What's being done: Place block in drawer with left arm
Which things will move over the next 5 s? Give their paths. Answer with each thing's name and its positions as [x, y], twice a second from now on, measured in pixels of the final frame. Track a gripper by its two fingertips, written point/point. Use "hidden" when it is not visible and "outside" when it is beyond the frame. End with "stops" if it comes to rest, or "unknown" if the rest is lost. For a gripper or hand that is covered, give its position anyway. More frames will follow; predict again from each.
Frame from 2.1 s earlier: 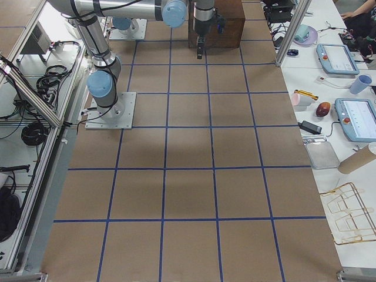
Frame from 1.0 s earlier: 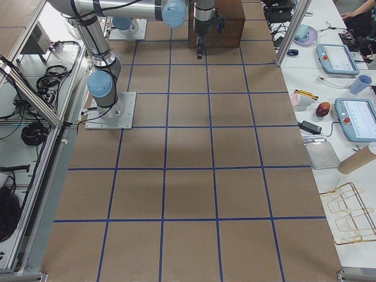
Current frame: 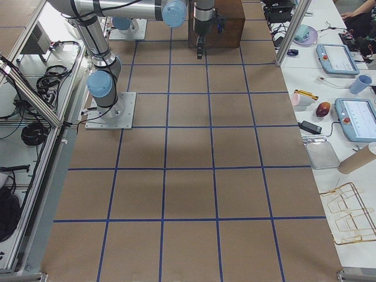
robot's left gripper: outside outside outside outside outside outside outside [205, 1]/[206, 2] [204, 4]/[205, 5] stops

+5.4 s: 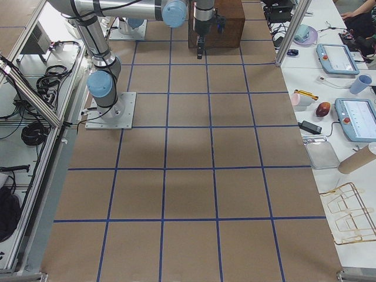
robot's left gripper: [205, 4]/[206, 5] [204, 2]/[205, 3] outside/[204, 2] outside/[203, 0] outside outside outside outside outside outside outside

